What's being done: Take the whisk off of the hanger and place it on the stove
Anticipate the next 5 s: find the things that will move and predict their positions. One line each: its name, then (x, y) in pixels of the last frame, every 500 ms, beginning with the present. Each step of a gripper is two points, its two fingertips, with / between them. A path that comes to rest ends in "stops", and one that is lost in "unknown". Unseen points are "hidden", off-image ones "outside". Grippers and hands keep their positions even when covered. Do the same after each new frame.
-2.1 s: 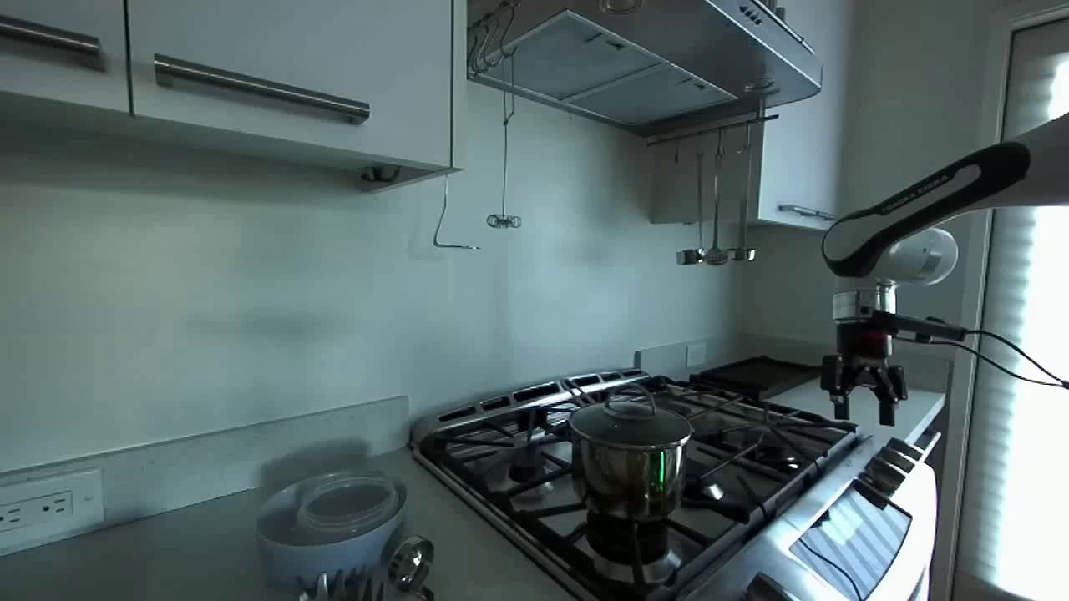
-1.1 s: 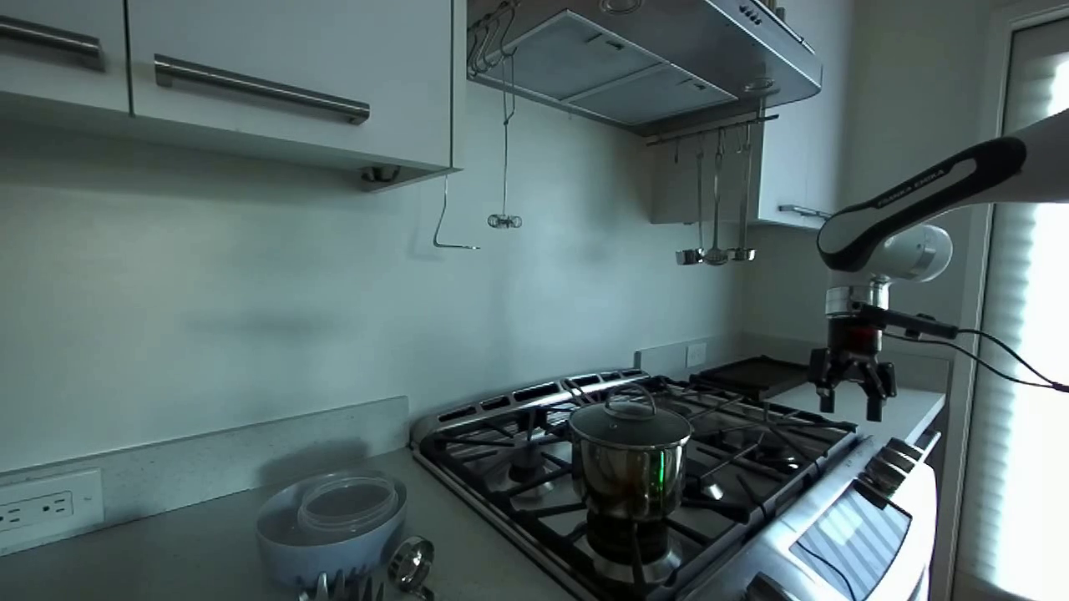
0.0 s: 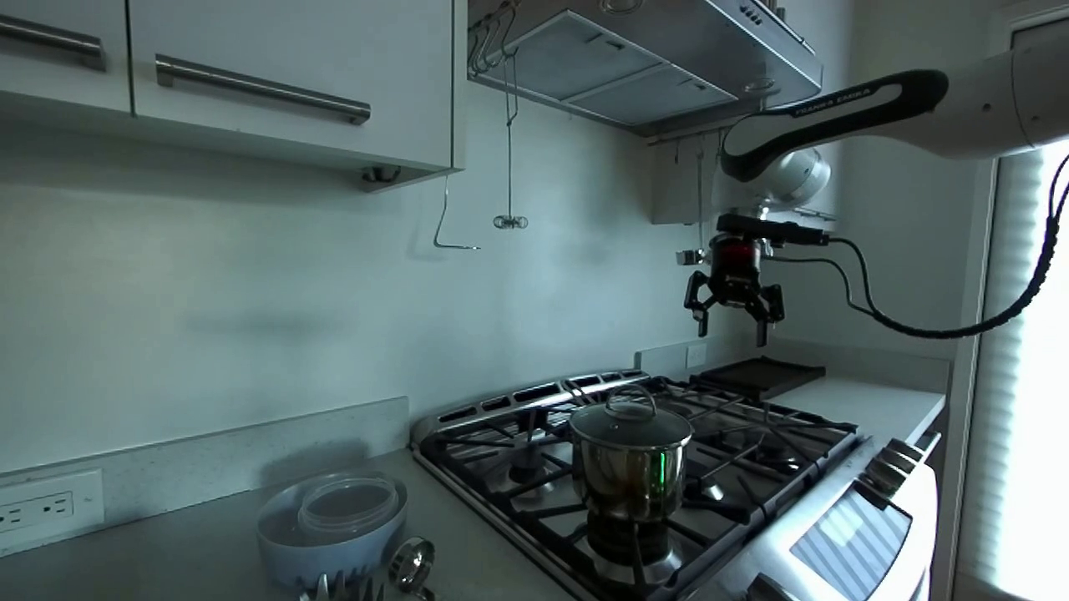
gripper: (760, 345)/(706, 337) (753, 343)/(703, 334) (719, 318)/(683, 306) (700, 305)/(676, 295) (660, 269)/(638, 250) (642, 242)/(628, 216) (643, 244)/(630, 218) (635, 236)/(625, 208) (619, 216)/(614, 183) (606, 200)/(608, 166) (605, 200)/(607, 167)

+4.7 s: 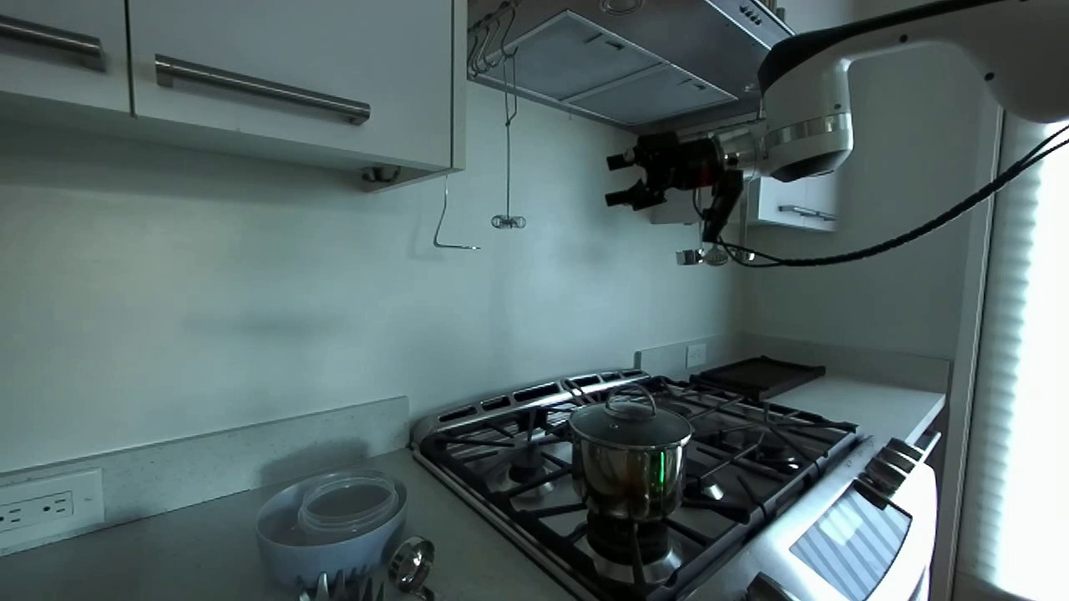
gripper: (606, 200)/(607, 167) (605, 200)/(607, 167) (572, 194)/(575, 166) (545, 176)/(555, 153) (519, 164)/(531, 141) (514, 163)/(527, 143) (504, 151)/(515, 137) (495, 141)/(506, 129) (490, 126)/(497, 119) (490, 121)/(491, 120) (490, 117)/(491, 115)

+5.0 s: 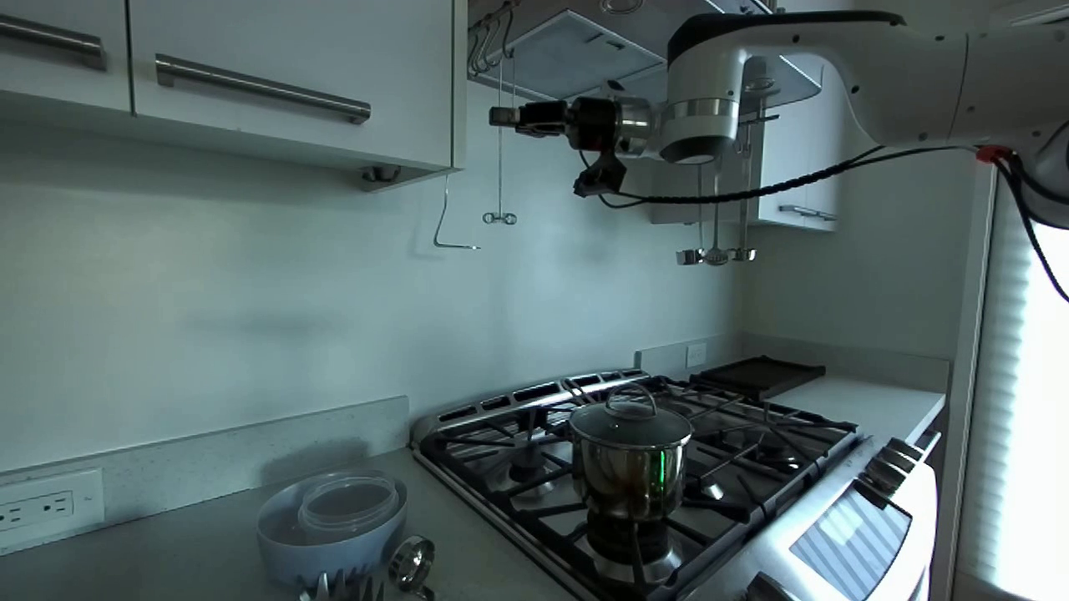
metal wire whisk: (501, 139) (498, 126) (497, 116) (500, 114) (509, 125) (525, 149) (540, 174) (576, 211) (619, 253) (660, 284) (670, 290)
gripper: (490, 117)/(491, 115) (487, 95)/(488, 94) (488, 90)/(488, 89) (491, 90)/(491, 89) (497, 95)/(497, 93) (505, 124)/(506, 123) (525, 154)/(526, 153) (550, 187)/(550, 186) (595, 241)/(595, 242) (640, 277)/(640, 278) (648, 284)/(649, 285)

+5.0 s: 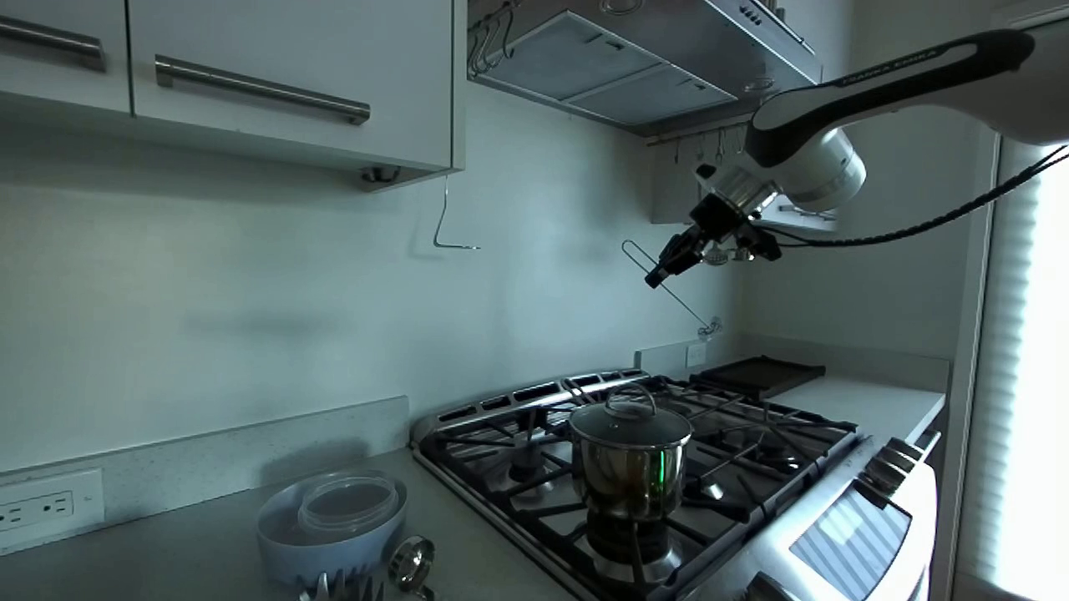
metal wire whisk: (670, 290) (690, 316) (712, 347) (733, 378) (752, 409) (763, 424) (767, 431) stops
gripper: (648, 284)/(649, 285) (666, 311)/(667, 313) (693, 347)/(694, 349) (710, 382)/(712, 385) (723, 411)/(724, 414) (735, 427)/(737, 430) (738, 436)/(740, 439) (739, 442)/(741, 445) (733, 433)/(741, 446) (728, 414)/(742, 440) (728, 401)/(739, 427)

